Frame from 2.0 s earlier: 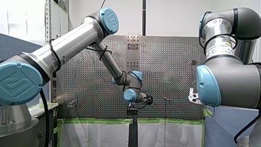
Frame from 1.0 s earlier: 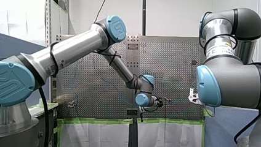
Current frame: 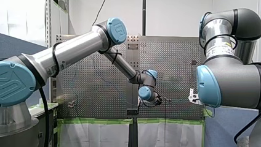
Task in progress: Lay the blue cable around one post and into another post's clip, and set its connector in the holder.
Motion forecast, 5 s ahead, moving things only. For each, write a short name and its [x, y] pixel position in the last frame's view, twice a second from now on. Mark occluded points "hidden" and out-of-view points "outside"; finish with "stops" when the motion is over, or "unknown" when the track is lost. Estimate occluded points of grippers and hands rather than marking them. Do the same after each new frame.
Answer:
robot's left gripper: [160, 102] [159, 102] [158, 102] [158, 102] [157, 102] [154, 100] [152, 91] [151, 83] [146, 75] [138, 67] [131, 60]
robot's right gripper: [198, 99] [198, 99] [198, 99] [198, 99] [198, 99] [198, 99] [198, 99] [198, 99] [197, 99] [196, 98] [191, 97]

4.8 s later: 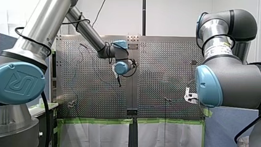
blue cable: [124, 95] [123, 96] [123, 96] [122, 97] [122, 97] [123, 96] [124, 95] [126, 89] [127, 84] [128, 83] [128, 82]
robot's left gripper: [133, 63] [127, 63] [123, 79] [119, 87] [115, 93] [113, 93] [114, 90] [113, 91] [112, 92] [110, 93] [110, 93]
robot's right gripper: [192, 97] [193, 96] [195, 97] [194, 97] [195, 97] [195, 90] [193, 83] [190, 73] [188, 65] [192, 65] [196, 63]

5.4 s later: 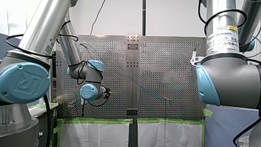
robot's right gripper: [202, 61] [201, 62] [195, 61] stops

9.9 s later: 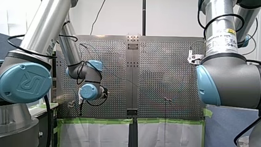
robot's right gripper: [195, 61] [195, 61] [195, 62] [195, 62] [195, 62] [197, 62] [198, 62] [201, 62] [207, 65] [207, 59] [198, 53]

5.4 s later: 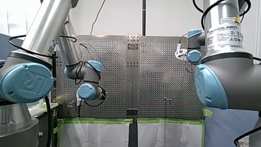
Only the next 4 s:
robot's left gripper: [104, 95] [107, 89] [105, 90] [104, 91] [102, 92] [102, 92] [101, 93] stops
robot's right gripper: [190, 55] [182, 73] [171, 85] [156, 89] [147, 90] [147, 90] [142, 91] stops

